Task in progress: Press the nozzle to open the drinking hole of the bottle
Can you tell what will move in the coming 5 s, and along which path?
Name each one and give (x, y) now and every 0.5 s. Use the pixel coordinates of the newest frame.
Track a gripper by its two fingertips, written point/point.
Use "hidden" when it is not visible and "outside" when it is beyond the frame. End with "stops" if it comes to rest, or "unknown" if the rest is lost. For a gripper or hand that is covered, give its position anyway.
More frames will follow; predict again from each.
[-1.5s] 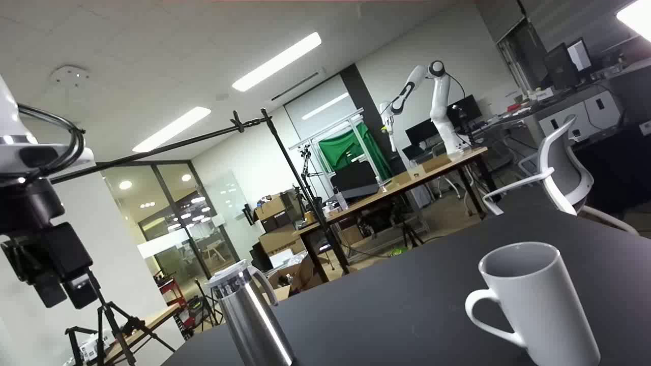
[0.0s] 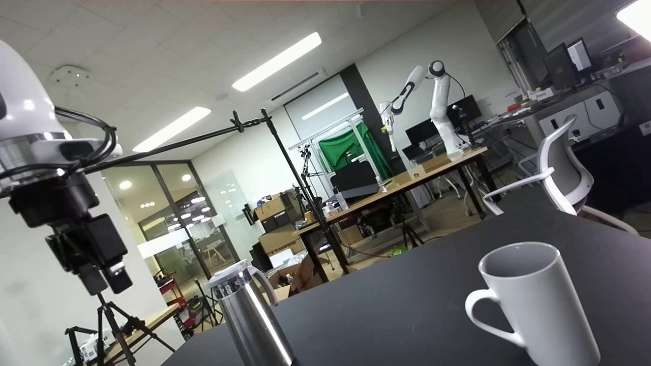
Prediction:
robot gripper: (99, 292)/(123, 290) (159, 271)/(172, 268) (195, 259)/(201, 256) (195, 259)/(201, 256) (202, 254)/(208, 250) (213, 251)/(219, 247) (219, 255)/(224, 252) (210, 272)/(215, 269) stops

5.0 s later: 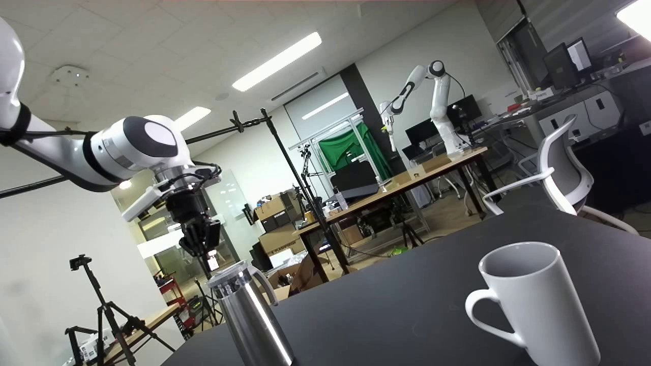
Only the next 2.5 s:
robot gripper: (209, 276)/(216, 270) (210, 278)/(218, 272) (211, 280)/(220, 273) (206, 271)/(215, 264) (196, 254)/(206, 248) (187, 237)/(197, 232)

